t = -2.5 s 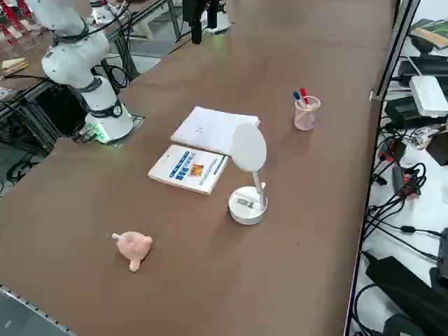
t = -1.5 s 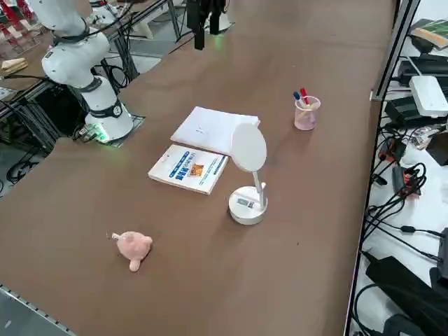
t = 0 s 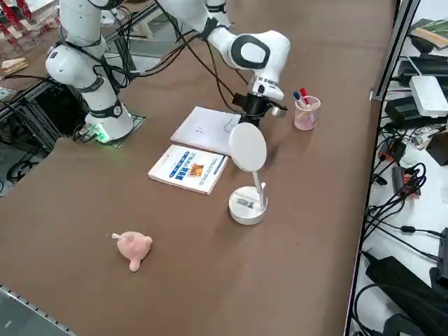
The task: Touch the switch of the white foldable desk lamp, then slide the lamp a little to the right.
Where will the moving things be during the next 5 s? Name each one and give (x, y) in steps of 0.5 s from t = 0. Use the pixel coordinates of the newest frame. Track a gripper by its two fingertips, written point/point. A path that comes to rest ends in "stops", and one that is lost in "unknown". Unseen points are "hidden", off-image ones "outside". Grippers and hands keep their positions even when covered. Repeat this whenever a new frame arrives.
gripper: (236, 151)/(244, 149) (232, 170)/(241, 167) (234, 179)/(244, 174) (237, 186)/(247, 178) (240, 187)/(250, 179) (244, 190)/(254, 182) (246, 191)/(256, 182) (248, 193)/(259, 183) stops

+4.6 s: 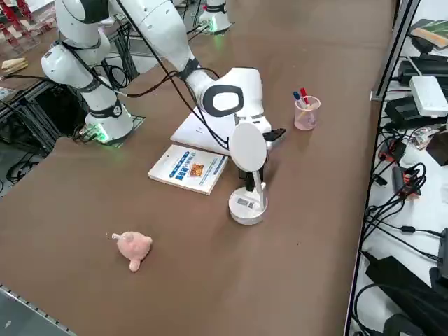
gripper: (250, 192)/(261, 182) (249, 191)/(259, 181) (244, 176)/(251, 171) (251, 163)/(252, 158) (261, 166)/(251, 159) (274, 166)/(253, 158) (283, 161)/(256, 154) (279, 170)/(251, 162) (278, 177)/(250, 169) stops

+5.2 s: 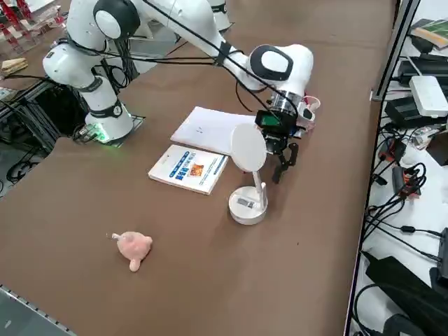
white foldable desk lamp: (248, 174) (247, 173) (247, 173) (246, 172) (240, 167) (234, 163) (225, 163) (215, 168) (207, 174) (201, 178) (199, 180)
gripper: (275, 183)/(247, 174) (272, 190)/(245, 180) (270, 195)/(247, 187) (265, 193)/(256, 191) (264, 192)/(259, 191) (255, 189)/(251, 187) (238, 187)/(234, 184) (226, 194)/(222, 191) (219, 202)/(216, 198) (214, 205)/(212, 201) (211, 207)/(209, 203)

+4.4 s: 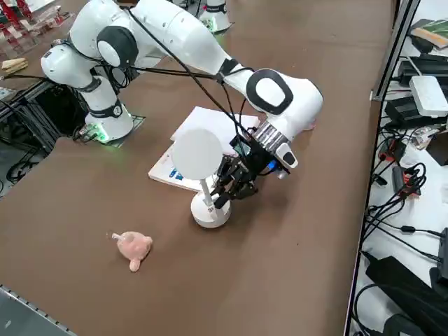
gripper: (215, 205)/(212, 201) (212, 206)/(210, 202) (210, 207)/(208, 204) (210, 209)/(208, 205) (210, 210)/(208, 206) (212, 213)/(206, 201) (216, 215)/(207, 197) (225, 210)/(213, 189) (236, 198)/(221, 178) (249, 175)/(234, 156) (252, 147)/(244, 129)

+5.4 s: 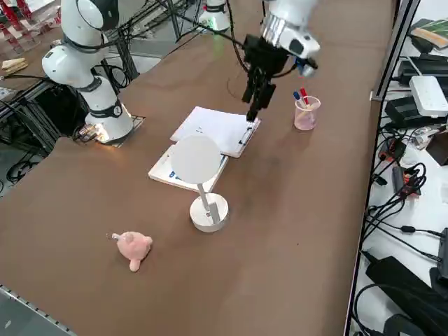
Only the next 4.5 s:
gripper: (249, 120)/(245, 101) (238, 85)/(240, 67) (217, 67)/(224, 49) (201, 60)/(212, 43) (206, 52)/(220, 35) (216, 45)/(227, 29) (214, 43)/(227, 27) (206, 36)/(222, 22) (196, 29)/(212, 16) (202, 37)/(218, 23)

